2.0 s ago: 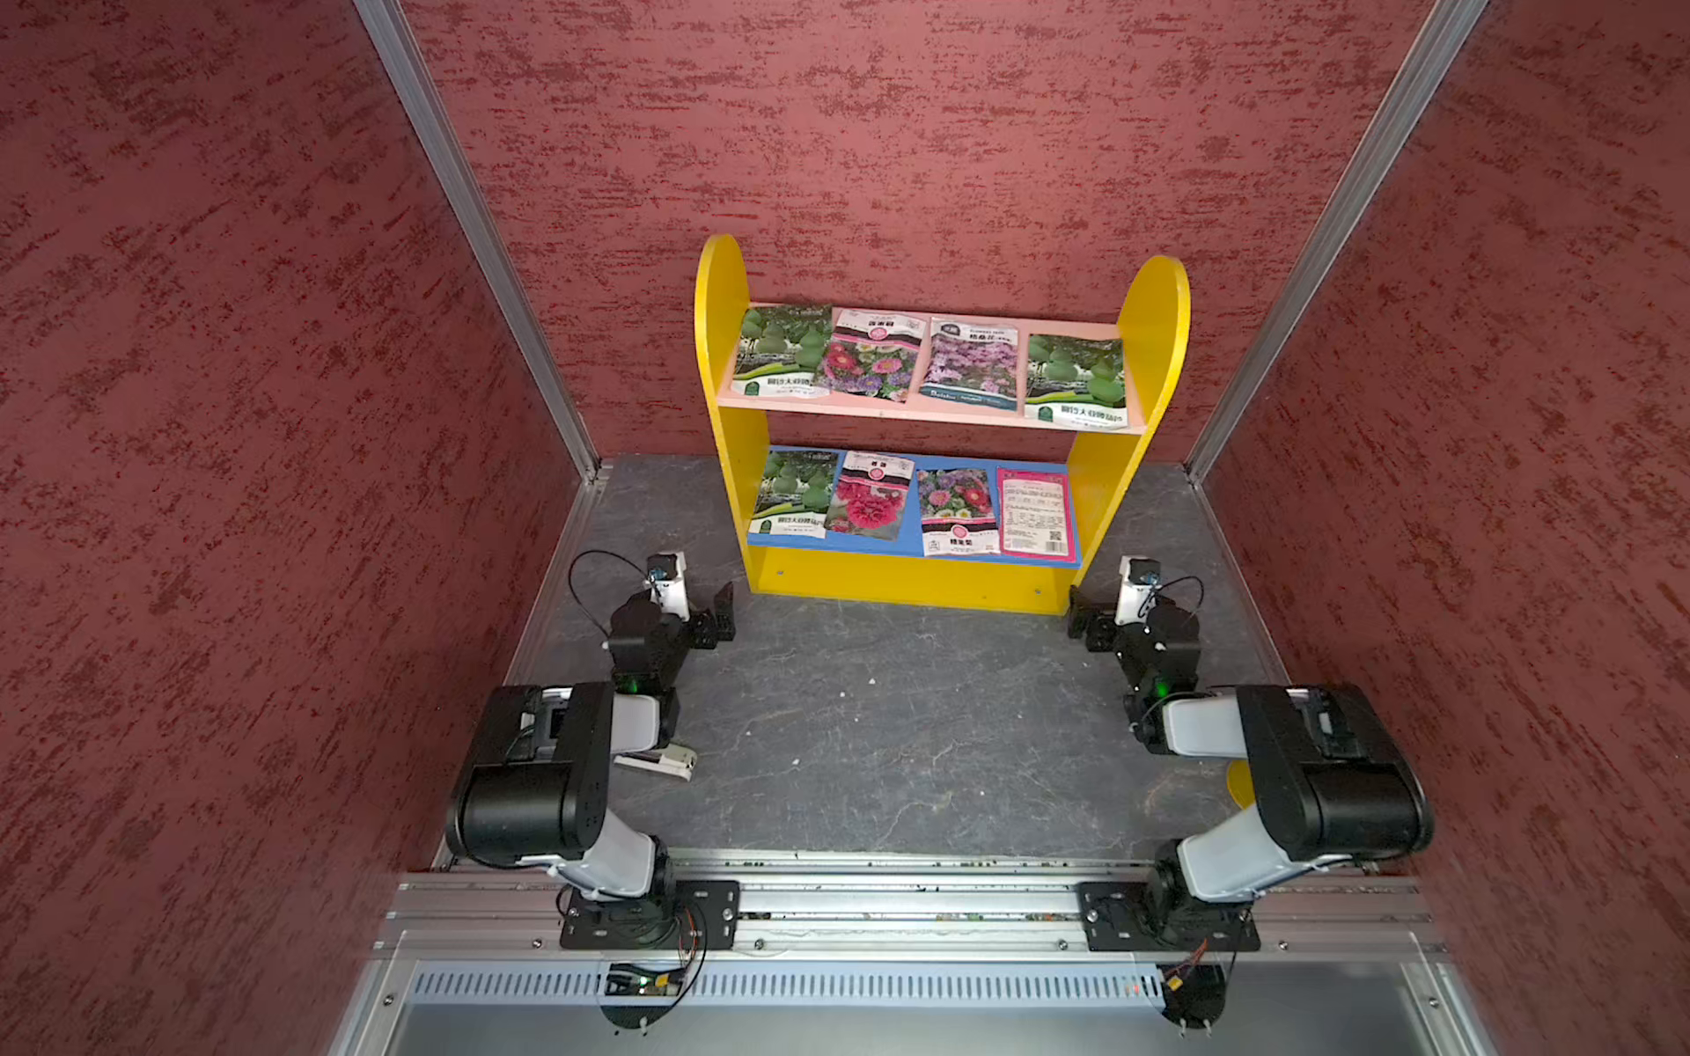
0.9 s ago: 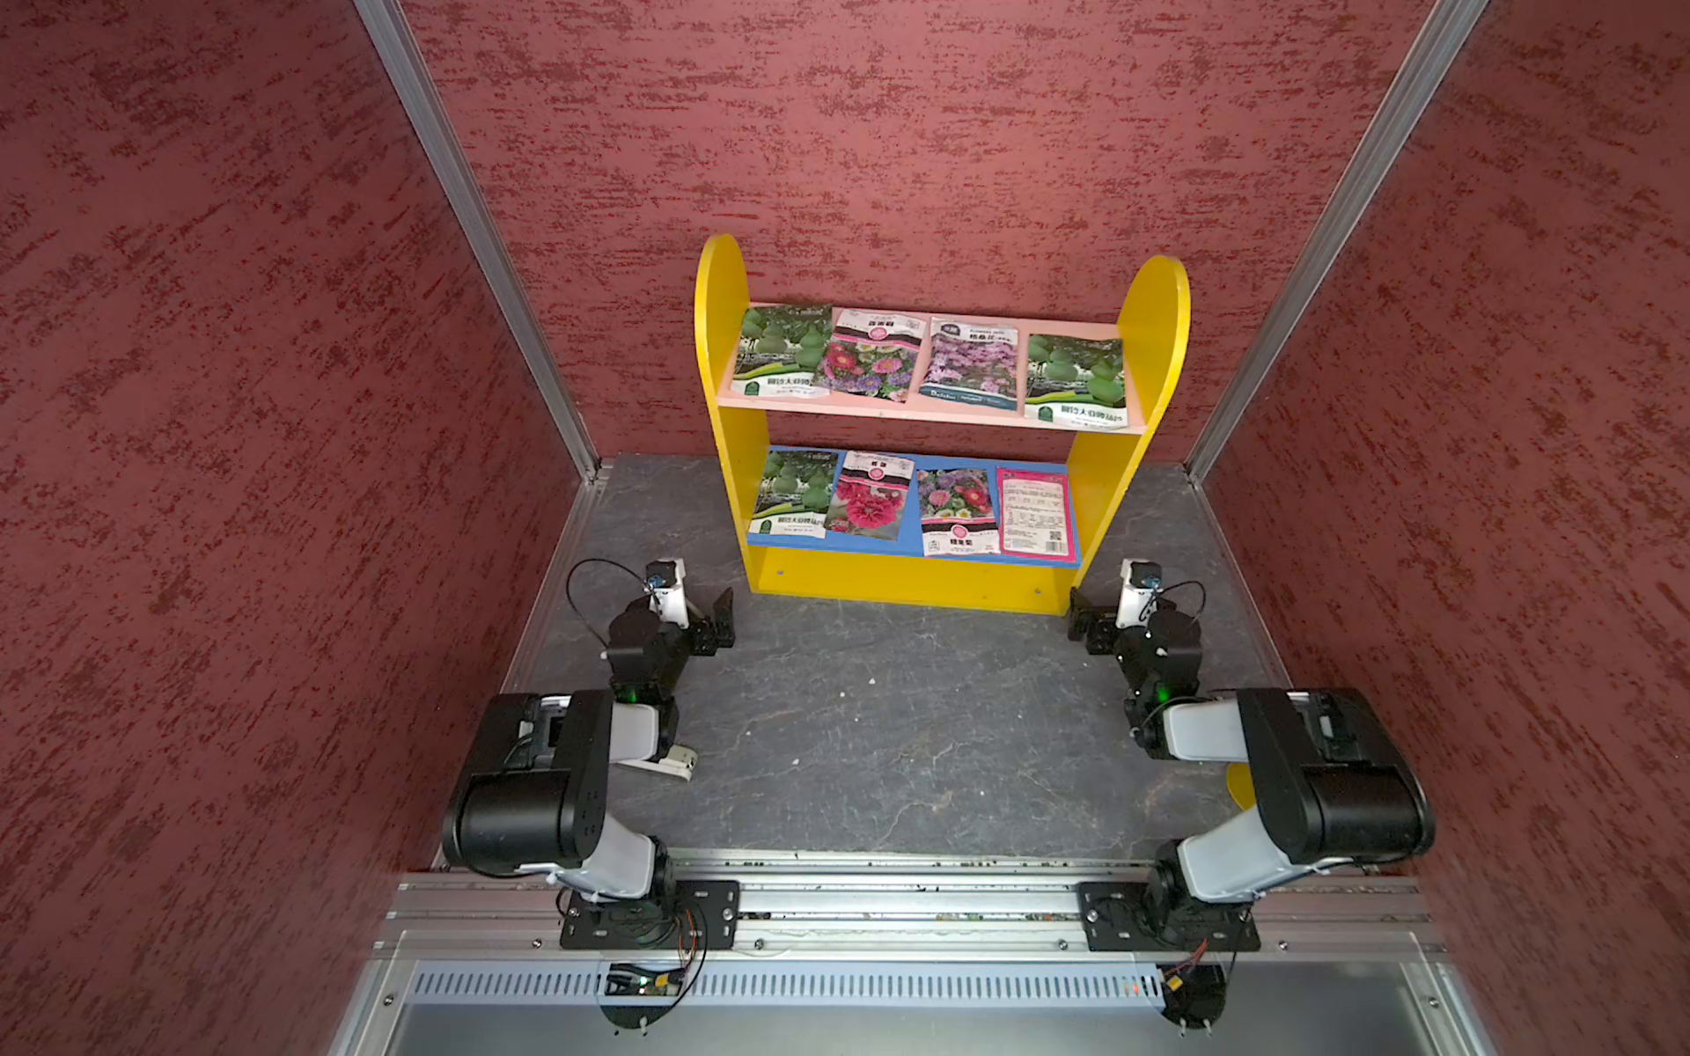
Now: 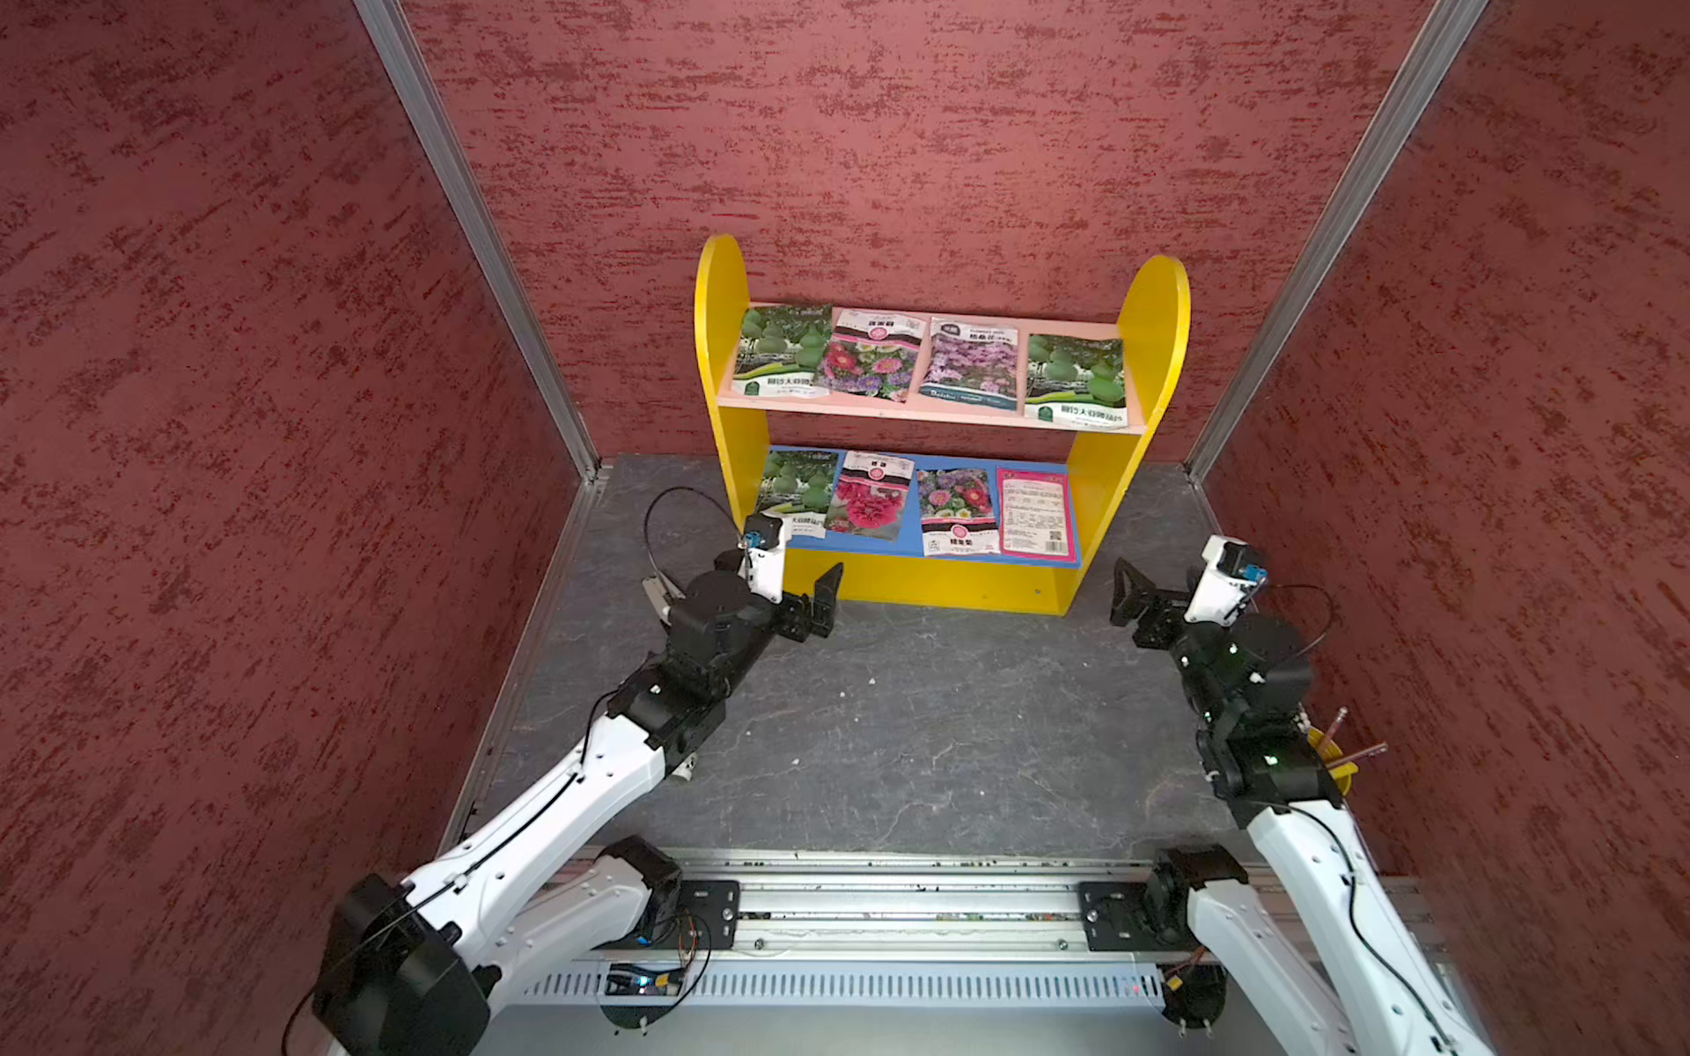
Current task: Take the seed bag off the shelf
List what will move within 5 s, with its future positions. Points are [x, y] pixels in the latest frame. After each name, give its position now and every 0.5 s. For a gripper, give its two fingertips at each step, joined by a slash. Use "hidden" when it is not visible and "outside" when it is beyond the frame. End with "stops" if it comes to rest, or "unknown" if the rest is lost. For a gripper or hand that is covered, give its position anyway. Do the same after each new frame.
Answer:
robot's left gripper: [772, 546]/[840, 567] [806, 575]/[872, 599] [832, 590]/[893, 610] [850, 589]/[907, 611] [851, 587]/[908, 608] [852, 585]/[908, 606] [852, 587]/[908, 607] [852, 587]/[908, 607] [863, 580]/[917, 597] [938, 515]/[980, 516] [1005, 463]/[1027, 448]
robot's right gripper: [1118, 561]/[1186, 570] [1101, 532]/[1169, 531] [1103, 472]/[1142, 485] [1076, 456]/[1106, 477] [1106, 428]/[1123, 449] [1114, 421]/[1126, 438] [1116, 423]/[1121, 432] [1125, 421]/[1126, 422] stops

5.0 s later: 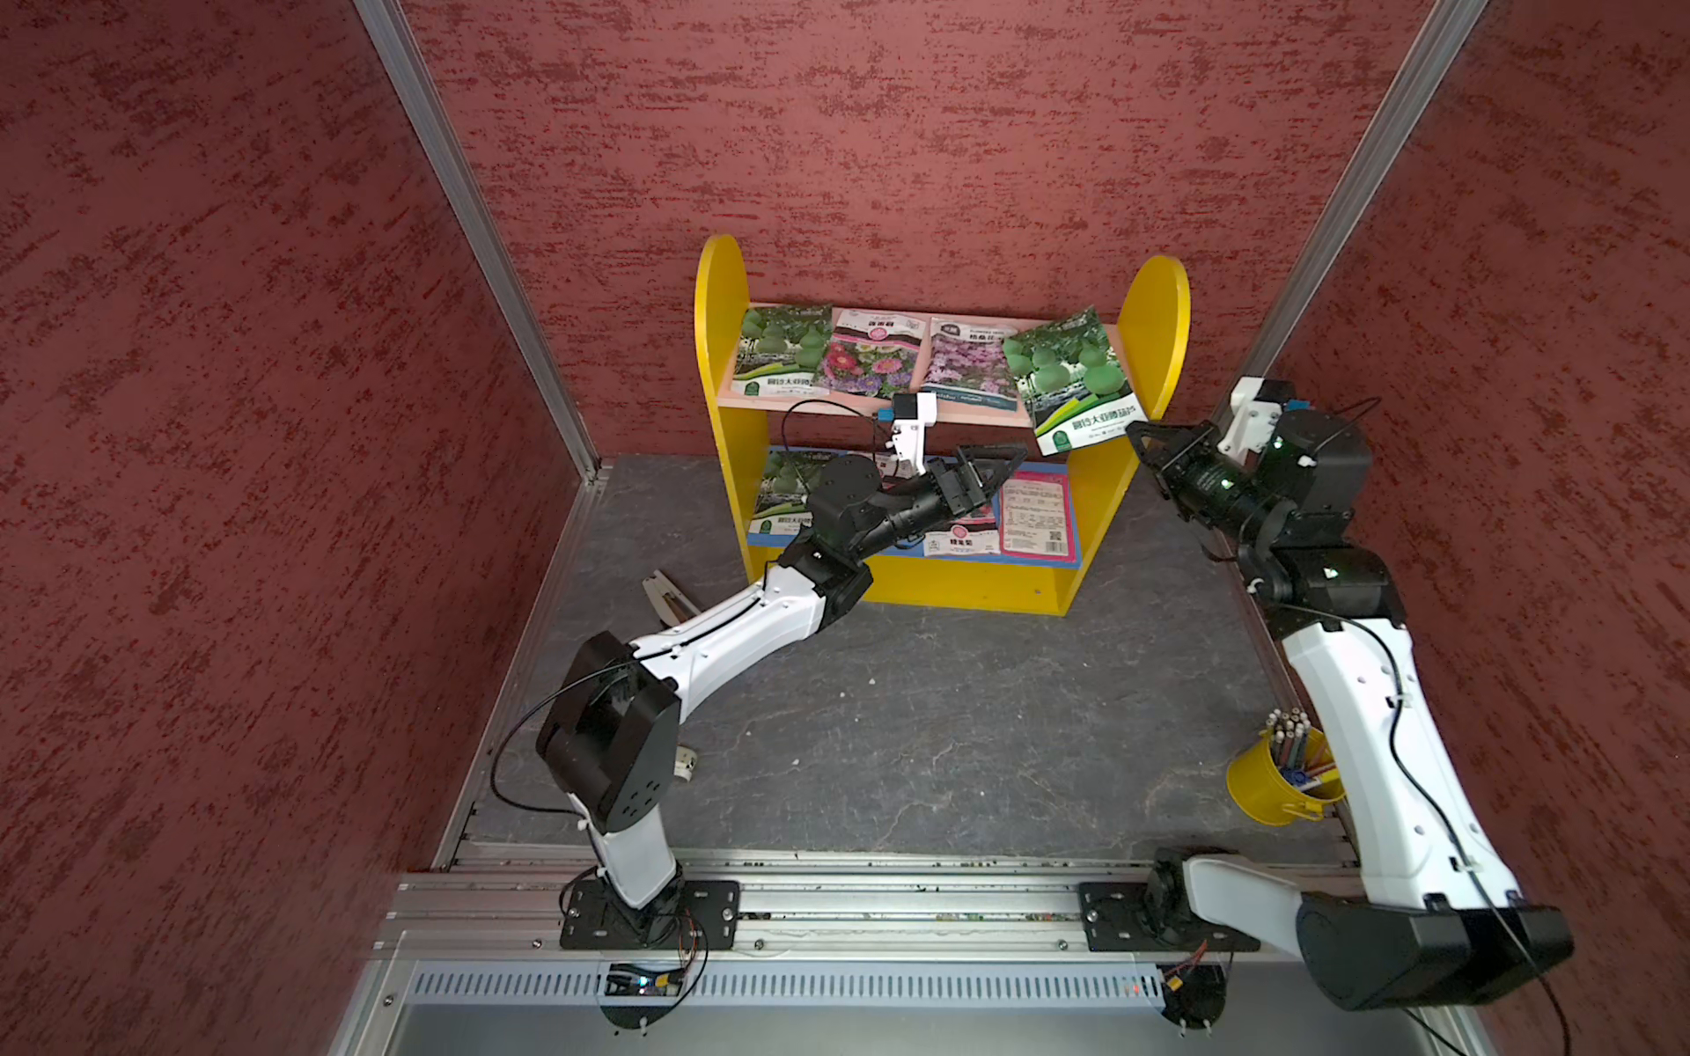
green vegetable seed bag: [1072, 383] [1072, 385] [1073, 392] [1075, 399] [1046, 433] [1046, 465] [1047, 470] [1048, 475] [946, 577] [856, 638] [794, 644]
robot's left gripper: [1005, 463]/[1027, 448] [1038, 436]/[1051, 421] [1056, 422]/[1057, 421] [1045, 450]/[1045, 450] [995, 489]/[995, 489] [995, 515]/[995, 516] [998, 519]/[998, 519] [927, 521]/[944, 523] [810, 554]/[853, 560] [768, 585]/[822, 593] [744, 593]/[805, 594]
robot's right gripper: [1135, 426]/[1136, 427] [1133, 430]/[1134, 431] [1134, 431]/[1135, 432] [1132, 425]/[1152, 453] [1100, 477]/[1113, 479] [1101, 480]/[1100, 478] [1094, 476]/[1094, 475] [1092, 483]/[1093, 483] [984, 575]/[985, 575] [878, 633]/[879, 633] [807, 632]/[808, 632]

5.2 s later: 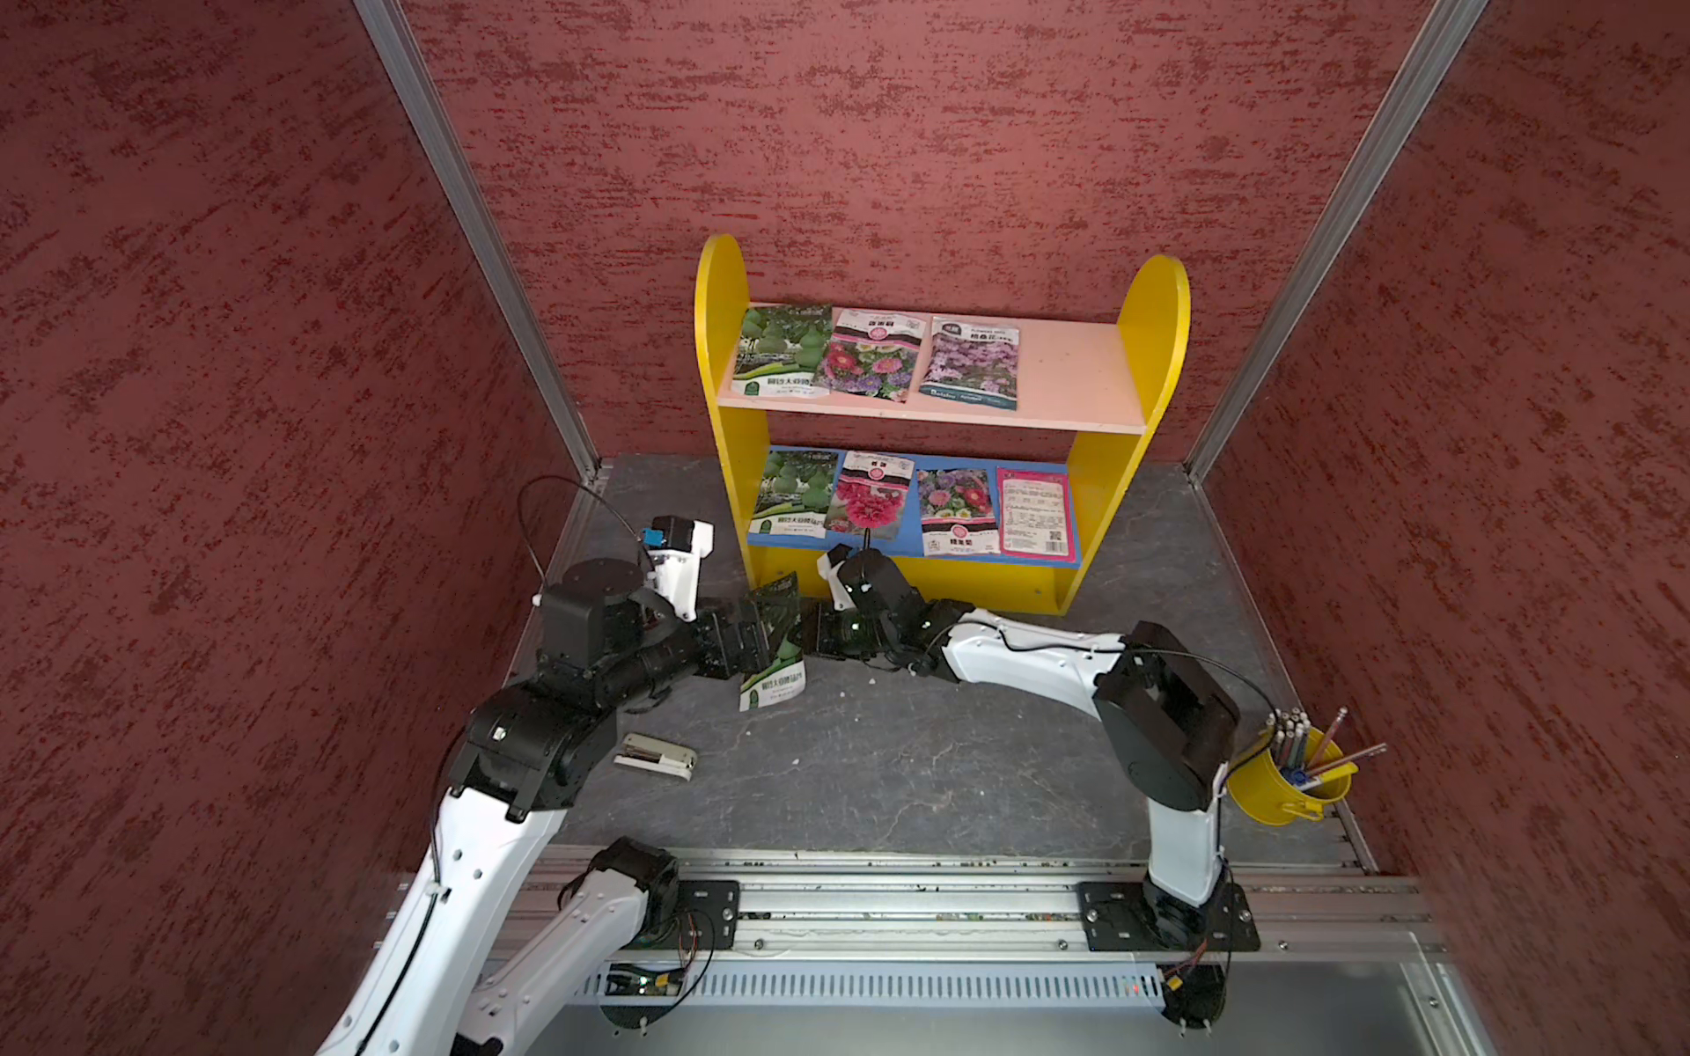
robot's left gripper: [734, 602]/[796, 605] [730, 599]/[793, 604] [733, 604]/[795, 608] [735, 607]/[797, 611] [736, 606]/[798, 608] [739, 606]/[800, 608] [766, 588]/[826, 591] [801, 576]/[860, 584] [816, 577]/[874, 588] stops
robot's right gripper: [791, 634]/[792, 634] [783, 647]/[784, 647] [785, 653]/[790, 654] [796, 662]/[798, 662] [786, 658]/[804, 663] [794, 641]/[839, 645] [851, 631]/[911, 604] [925, 543]/[999, 501] [916, 416]/[990, 390] [928, 386]/[998, 371] [926, 376]/[994, 365]

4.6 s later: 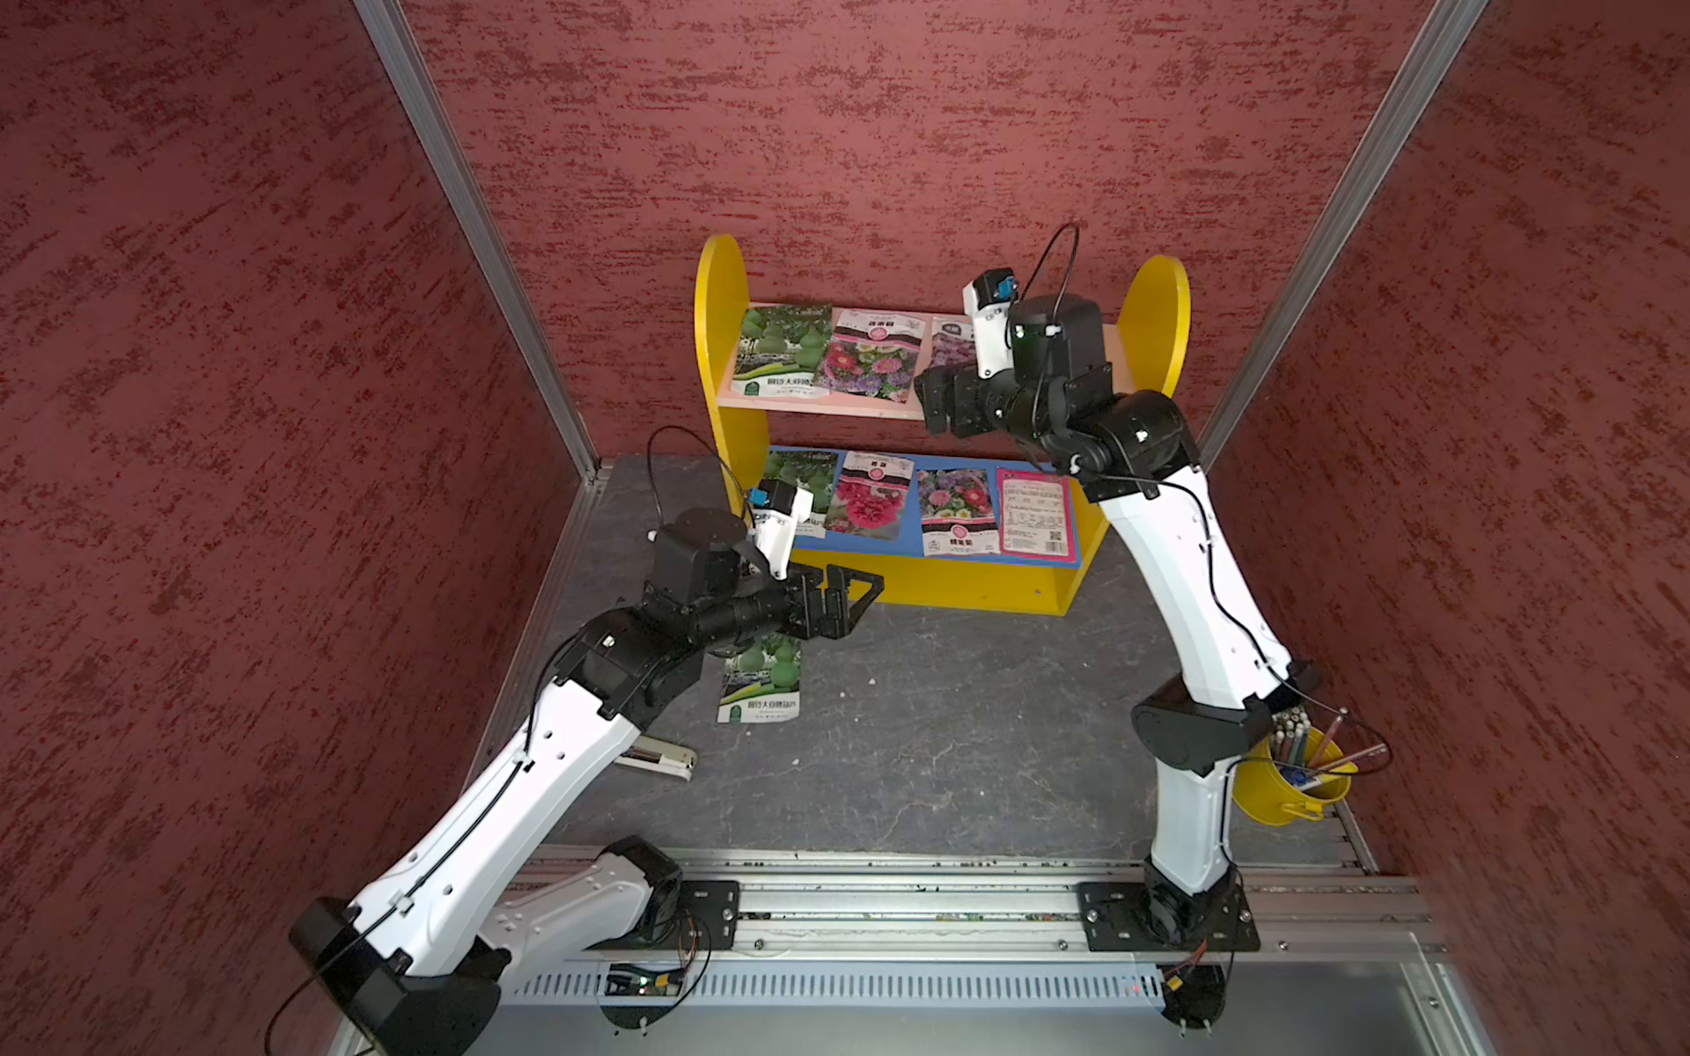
purple flower seed bag: [972, 362] [980, 363] [993, 373] [1006, 388] [1006, 391] [1006, 391] [1006, 391] [1006, 391] [1008, 387] [1013, 401] [1002, 456]
robot's left gripper: [824, 574]/[882, 584] [827, 575]/[884, 584] [831, 573]/[888, 583] [833, 573]/[890, 583] [834, 573]/[891, 583] [835, 576]/[891, 586] [834, 579]/[890, 589] [836, 579]/[891, 590] [838, 580]/[893, 590] [872, 554]/[913, 559] [908, 506]/[927, 500]
robot's right gripper: [926, 380]/[996, 366] [928, 375]/[995, 365] [949, 394]/[1014, 385] [956, 404]/[1026, 396] [979, 386]/[1054, 381] [1041, 450]/[1098, 465] [1015, 435]/[1046, 461] [1027, 414]/[1044, 438] [1038, 419]/[1042, 426] [1043, 438]/[1044, 440] [1048, 500]/[1049, 500]

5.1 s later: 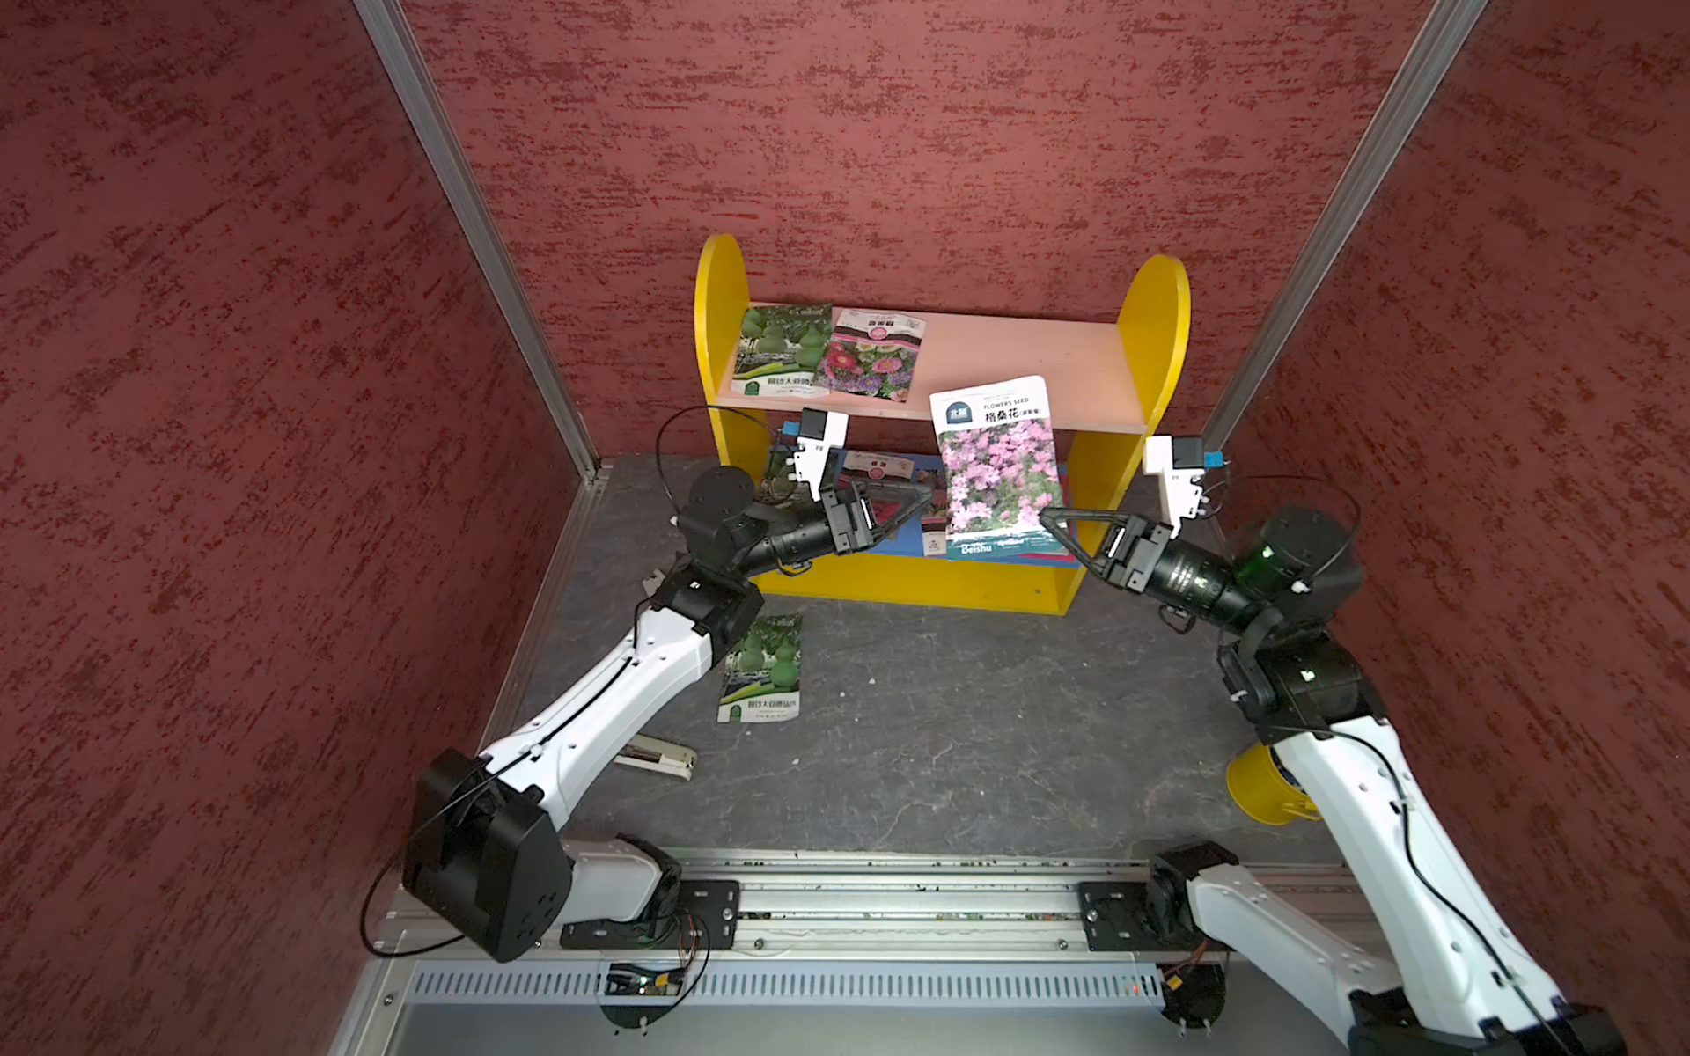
purple flower seed bag: [998, 470] [985, 483] [979, 491] [976, 508] [973, 537] [969, 565] [905, 646] [880, 658] [850, 653] stops
robot's left gripper: [915, 500]/[930, 494] [948, 498]/[951, 495] [951, 498]/[952, 498] [944, 511]/[944, 511] [946, 523]/[948, 522] [867, 524]/[889, 516] [826, 552]/[863, 551] stops
robot's right gripper: [1045, 514]/[1045, 514] [1027, 534]/[1027, 534] [1021, 536]/[1021, 537] [1021, 529]/[1024, 526] [1014, 530]/[1014, 530] [999, 575]/[999, 575] [924, 659]/[925, 659] [891, 664]/[891, 664] [863, 649]/[864, 649] [864, 657]/[865, 658] [864, 660]/[874, 663]

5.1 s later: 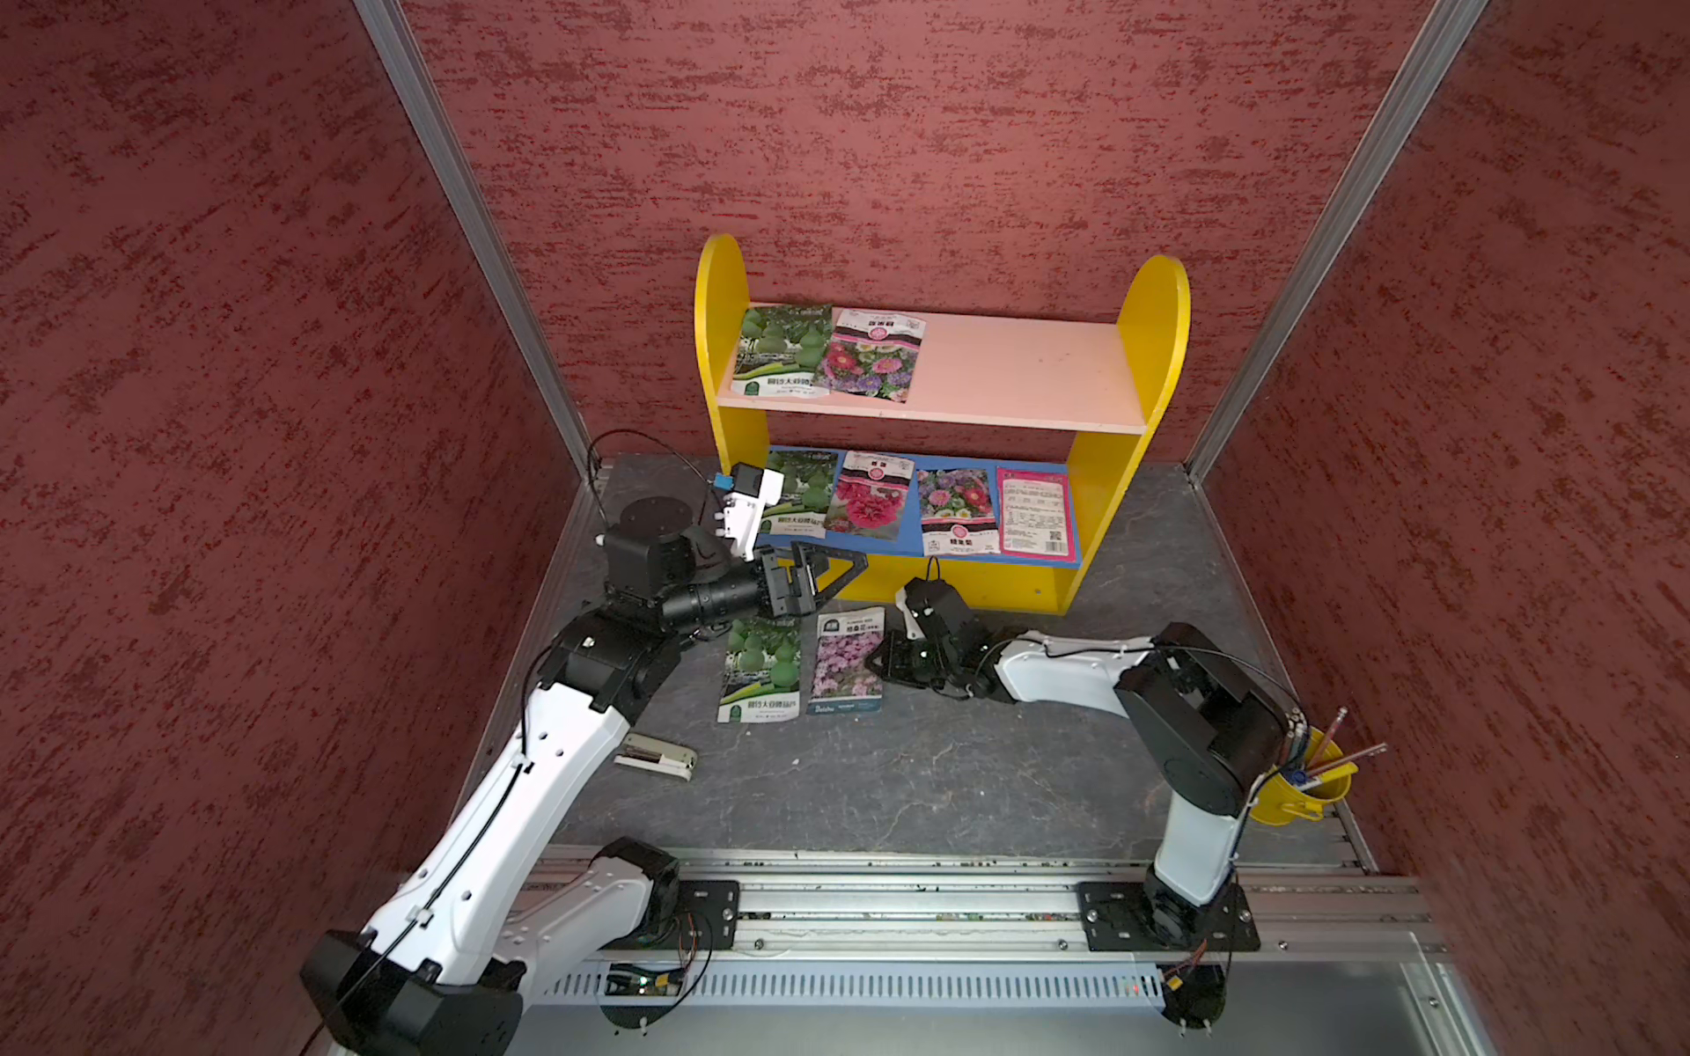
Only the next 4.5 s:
red and pink flower seed bag: [871, 354] [871, 354] [871, 354] [871, 354] [871, 354] [871, 356] [884, 363] [900, 373] stops
robot's left gripper: [828, 562]/[864, 561] [828, 562]/[864, 561] [828, 561]/[865, 559] [849, 483]/[895, 486] [849, 374]/[917, 379] [855, 353]/[930, 369] [861, 364]/[935, 383] [881, 376]/[956, 396] [879, 386]/[955, 404] [878, 355]/[958, 372]
robot's right gripper: [866, 662]/[878, 665] [870, 654]/[908, 660] [874, 624]/[924, 621] [897, 617]/[951, 605] [909, 622]/[964, 608] [919, 618]/[975, 603] [924, 620]/[982, 605] [927, 619]/[985, 604] [932, 610]/[990, 595] [930, 518]/[979, 523]

